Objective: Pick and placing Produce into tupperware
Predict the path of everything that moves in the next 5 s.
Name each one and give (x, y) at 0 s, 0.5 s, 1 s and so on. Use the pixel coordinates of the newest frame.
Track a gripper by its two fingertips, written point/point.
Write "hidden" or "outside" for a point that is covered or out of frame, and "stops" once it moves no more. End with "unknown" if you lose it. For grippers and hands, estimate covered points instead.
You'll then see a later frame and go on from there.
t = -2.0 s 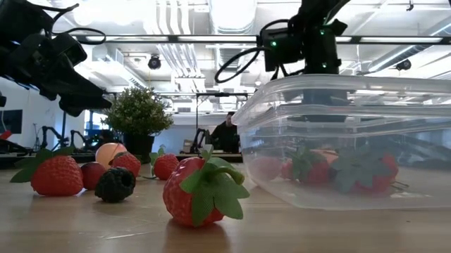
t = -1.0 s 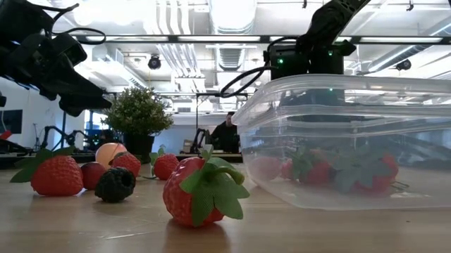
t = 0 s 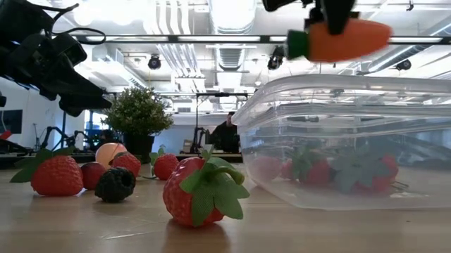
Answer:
orange toy carrot: (340, 41) (328, 152) (322, 164) stops
leafy toy strawberry: (366, 171) (410, 173) stops
robot's left gripper: (106, 113)/(99, 104) (106, 113)/(99, 104) (106, 113)/(99, 104) (106, 113)/(99, 104) (106, 113)/(99, 104) (106, 113)/(99, 104) (112, 103)/(103, 102) (119, 81)/(110, 85) (119, 90)/(115, 76) (128, 80)/(126, 62) (135, 55)/(129, 32)
robot's right gripper: (337, 35)/(335, 60) (270, 66)/(284, 81) (209, 124)/(227, 130) (205, 146)/(222, 147) (202, 152)/(220, 153) (199, 152)/(217, 155) (190, 54)/(202, 62) outside outside outside outside/(349, 25)

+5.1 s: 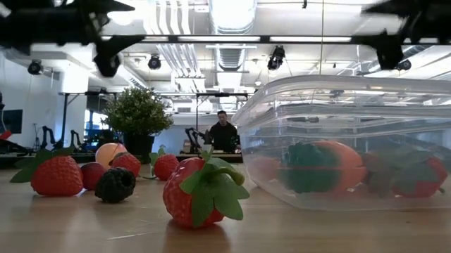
robot's left gripper: (143, 45)/(137, 21) (159, 56)/(155, 33) (205, 23)/outside (103, 67)/(119, 59) (107, 74)/(120, 69) (101, 96)/(122, 92) (110, 119)/(135, 118) (102, 114)/(124, 112) (107, 132)/(129, 133) (102, 136)/(123, 138) (111, 137)/(131, 138)
robot's right gripper: (360, 13)/(351, 37) (350, 51)/(352, 68) (350, 60)/(354, 75) stops

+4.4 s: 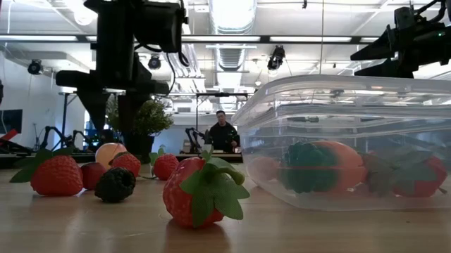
toy peach: (111, 157) (111, 157) (111, 157) (111, 157) (111, 157) (111, 157) (111, 157) (111, 157) (110, 157) (106, 157) (126, 140)
robot's left gripper: (106, 136)/(127, 137) (108, 137)/(128, 138) (135, 126)/(157, 121) (191, 66)/(209, 52) (197, 61)/(207, 54) (156, 87)/(183, 76) (114, 140)/(146, 134) (107, 147)/(139, 144) (107, 158)/(139, 153) (96, 164)/(129, 161) (106, 163)/(130, 160)

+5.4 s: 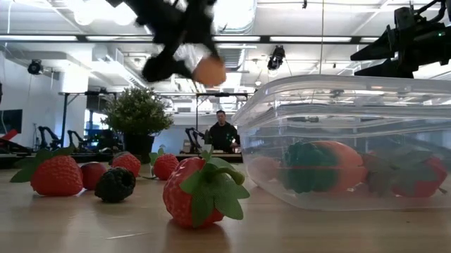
orange toy carrot: (324, 166) (329, 166) (334, 167) (334, 167) (326, 167) stops
toy peach: (209, 71) (241, 104) (272, 136) (289, 157) (285, 158) stops
small pinkish-red toy fruit: hidden hidden hidden hidden hidden hidden hidden hidden hidden (214, 151) (252, 72)
robot's left gripper: (204, 86)/(219, 66) (281, 69)/(299, 34) (274, 80)/(301, 42) (241, 77)/(269, 43) (213, 101)/(233, 90) (199, 131)/(220, 125) (196, 149)/(218, 144) (201, 163)/(220, 159) (205, 161)/(215, 160) (209, 161)/(216, 159) (251, 67)/(256, 60)

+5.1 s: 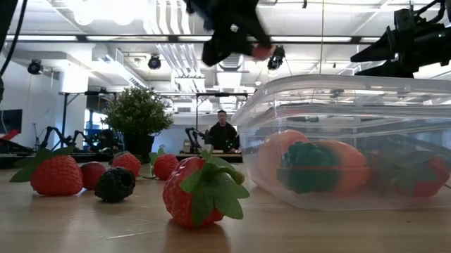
small pinkish-red toy fruit: (261, 52) (374, 148) (376, 180) (371, 183) stops
dark red cherry with stem: hidden hidden hidden hidden hidden hidden hidden hidden hidden (257, 17) (346, 117)
leafy toy strawberry: (415, 174) (423, 174) stops
robot's left gripper: (261, 52)/(266, 43) (317, 60)/(336, 30) (215, 91)/(221, 87) (204, 131)/(202, 133) (210, 151)/(207, 155) (209, 157)/(206, 160) (215, 156)/(214, 159) (210, 162)/(209, 164) (209, 162)/(209, 162) (251, 42)/(251, 38) (319, 6)/outside

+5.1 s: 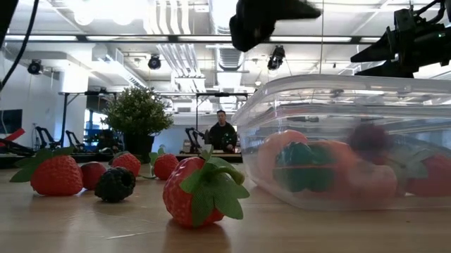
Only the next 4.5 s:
robot's left gripper: outside (215, 82)/(222, 70) (196, 120)/(206, 113) (204, 138)/(215, 132) (217, 151)/(227, 147) (214, 153)/(221, 153) (218, 155)/(225, 156) (218, 162)/(225, 163) (220, 162)/(222, 162) (251, 91)/(253, 89)

